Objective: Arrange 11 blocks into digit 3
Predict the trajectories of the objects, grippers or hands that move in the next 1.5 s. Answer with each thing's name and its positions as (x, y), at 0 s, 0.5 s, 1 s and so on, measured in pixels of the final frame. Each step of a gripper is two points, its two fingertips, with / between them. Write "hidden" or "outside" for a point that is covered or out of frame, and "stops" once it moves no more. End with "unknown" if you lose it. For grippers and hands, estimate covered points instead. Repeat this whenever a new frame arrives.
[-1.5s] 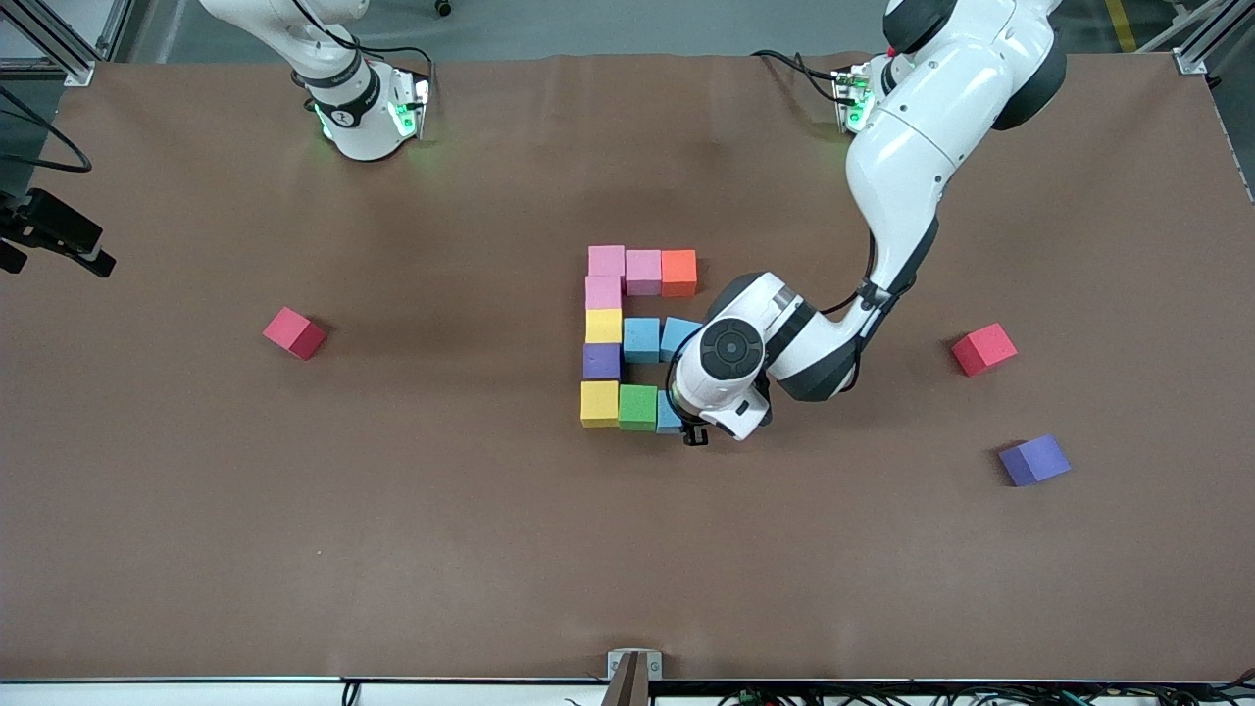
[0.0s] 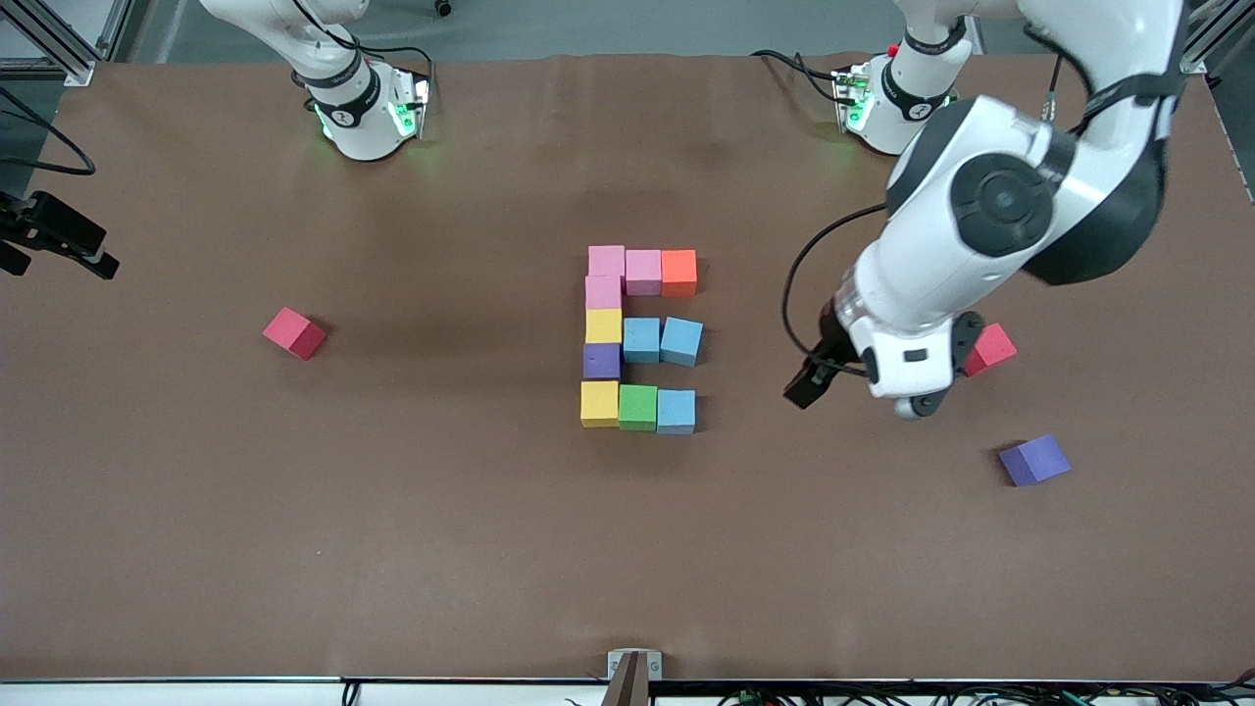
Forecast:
robot's left gripper: (796, 392)/(834, 338) (943, 325)/(1007, 286) (1033, 248)/(1114, 229) (1031, 194)/(1112, 180)

